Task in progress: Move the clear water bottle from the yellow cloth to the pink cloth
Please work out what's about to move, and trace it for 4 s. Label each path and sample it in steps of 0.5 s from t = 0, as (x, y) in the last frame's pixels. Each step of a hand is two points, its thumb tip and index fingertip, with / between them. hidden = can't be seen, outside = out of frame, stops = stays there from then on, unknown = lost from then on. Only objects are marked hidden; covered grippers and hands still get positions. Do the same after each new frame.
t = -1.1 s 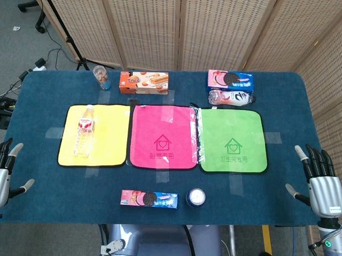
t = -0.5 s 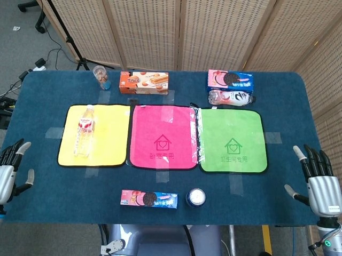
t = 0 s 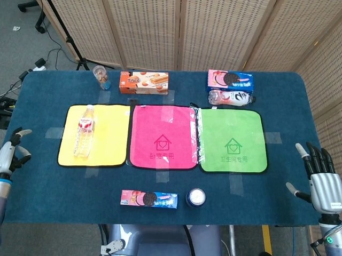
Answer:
clear water bottle with red label: (84, 131) (84, 131) (87, 131) (98, 132) (117, 131) (138, 132) (155, 136) stops
left robot hand: (19, 147)/(31, 131) (44, 135)/(58, 124) (62, 135)/(75, 124) (79, 135)/(92, 125) (98, 134)/(112, 125) (120, 135)/(135, 127) (138, 136)/(152, 128) (127, 133)/(136, 119) (92, 141)/(82, 102)

